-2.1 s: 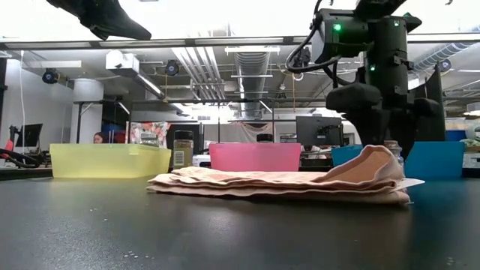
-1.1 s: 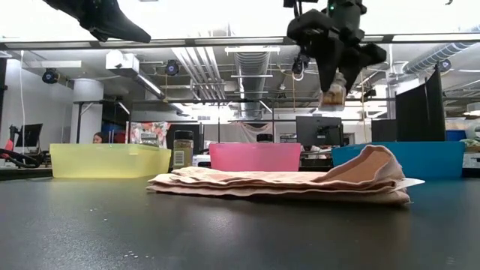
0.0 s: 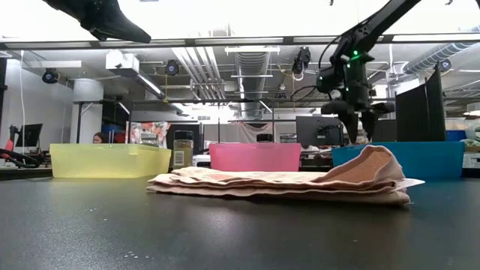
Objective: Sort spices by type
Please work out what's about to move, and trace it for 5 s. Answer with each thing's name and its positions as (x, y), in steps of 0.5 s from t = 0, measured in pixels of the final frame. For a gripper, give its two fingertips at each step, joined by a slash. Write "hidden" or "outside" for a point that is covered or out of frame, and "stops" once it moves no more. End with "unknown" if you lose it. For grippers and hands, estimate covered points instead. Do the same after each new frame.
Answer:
left gripper: (151, 38)/(148, 42) (151, 38)/(148, 42) (151, 38)/(148, 42) (151, 38)/(148, 42) (135, 36)/(132, 39) (97, 30)/(93, 31) outside outside outside outside outside
right gripper: (353, 143)/(370, 141) (355, 149)/(371, 147) (354, 153)/(374, 151) (343, 137)/(367, 137) (322, 102)/(336, 101) (295, 72)/(300, 67) (282, 89)/(279, 79) (275, 89)/(271, 79) (270, 80)/(267, 71) stops

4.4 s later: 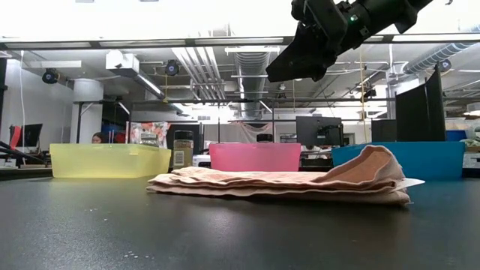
red spice bottle with black cap: hidden hidden hidden hidden hidden hidden (29, 21) (107, 23) (136, 30) (150, 38) (165, 40)
left gripper: outside outside outside outside outside outside outside (109, 8)/(118, 2) (122, 15)/(130, 9) (138, 24)/(145, 18) (155, 28)/(161, 23)
right gripper: (270, 81)/(266, 71) (270, 81)/(266, 71) (270, 81)/(266, 71) (270, 81)/(267, 72) (271, 82)/(267, 72) (272, 84)/(268, 74) (275, 89)/(272, 79) (282, 89)/(279, 80) stops

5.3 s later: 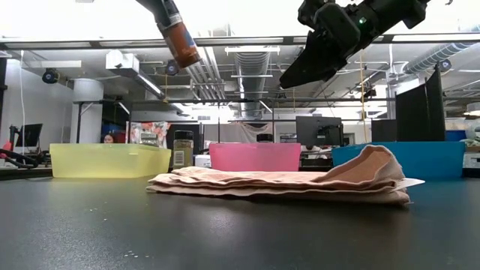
red spice bottle with black cap: (177, 37) (211, 65) (230, 56) (237, 48) (249, 51) (257, 33) (249, 15) (243, 13) (238, 31) (229, 53) (227, 57)
left gripper: (166, 25)/(172, 21) (197, 57)/(204, 48) (217, 48)/(221, 39) (226, 41)/(229, 32) (226, 34)/(225, 31) (219, 18)/(215, 13) (232, 6)/(224, 14) (252, 3)/(239, 18) (253, 23)/(240, 31) (244, 48)/(233, 50) (242, 54)/(231, 54)
right gripper: (283, 87)/(281, 79) (281, 82)/(274, 73) (256, 72)/(257, 67) (244, 72)/(251, 67) (257, 79)/(263, 72) (258, 65)/(266, 60) (244, 48)/(253, 47) (236, 45)/(246, 45) (241, 53)/(249, 51) (247, 37)/(255, 44) (237, 9)/(245, 25)

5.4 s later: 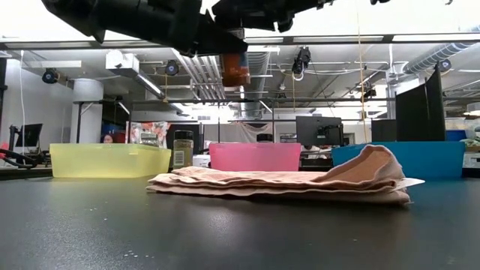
red spice bottle with black cap: (234, 52) (235, 46) (244, 50) (254, 81) (261, 101) (262, 125) (264, 148) (265, 151) stops
left gripper: (247, 47)/(237, 48) (250, 39)/(239, 41) (241, 45)/(233, 47) (219, 37)/(210, 43) (200, 25)/(191, 34) (196, 26)/(187, 34) (196, 28)/(186, 36) (196, 28)/(186, 36) (196, 28)/(186, 36) (196, 30)/(186, 37) (194, 35)/(185, 42)
right gripper: (212, 9)/(217, 22) (217, 12)/(221, 21) (226, 25)/(232, 29) (242, 62)/(247, 60) (252, 82)/(257, 80) (253, 107)/(258, 104) (253, 130)/(259, 128) (255, 133)/(260, 131) (256, 134)/(261, 130) (259, 135)/(262, 125) (269, 107)/(263, 103)

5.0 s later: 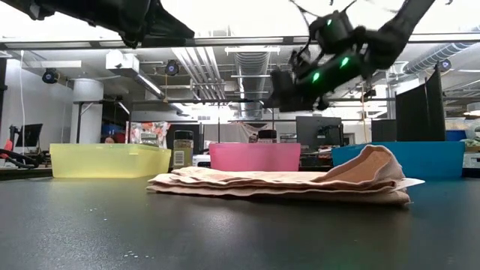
glass herb jar with green label: hidden hidden hidden hidden hidden hidden hidden hidden (330, 94) (237, 77) (208, 71)
left gripper: (194, 35)/(185, 42) (189, 44)/(183, 54) (187, 47)/(182, 58) (179, 29)/(174, 43) (175, 20)/(171, 34) (175, 25)/(172, 37) (175, 25)/(174, 38) (175, 25)/(176, 39) (183, 23)/(192, 43) (175, 38)/(197, 71) (189, 73)/(194, 78)
right gripper: (269, 107)/(263, 103) (295, 88)/(285, 73) (342, 90)/(336, 79) (407, 74)/(398, 60) outside outside outside outside (342, 69)/(348, 63) (252, 62)/(251, 51) (224, 59)/(224, 47)

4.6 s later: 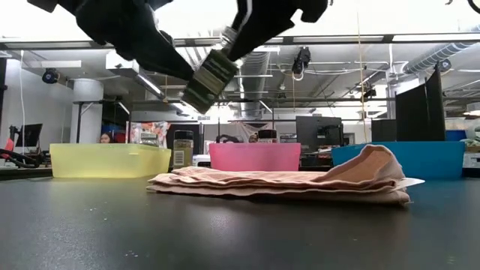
glass herb jar with green label: (214, 73) (206, 70) (208, 64) (190, 17) (185, 3) (186, 3) (191, 5) (212, 44) (216, 51) (215, 48) (185, 66)
left gripper: (173, 42)/(197, 78) (193, 80)/(193, 78) (203, 85)/(197, 77) (196, 18)/(185, 24) (193, 0)/(181, 7) (193, 1)/(181, 9) (195, 0)/(183, 11) (194, 0)/(192, 14) (213, 7)/(198, 23) (219, 14)/(204, 22) (183, 16)/(193, 52)
right gripper: (229, 60)/(227, 48) (222, 59)/(224, 47) (228, 42)/(226, 33) (234, 15)/(238, 12) (211, 9)/(216, 10) (193, 3)/(199, 4) (184, 0)/(190, 1) (197, 41)/(203, 35) (200, 47)/(206, 41) (199, 45)/(205, 39) (232, 59)/(220, 51)

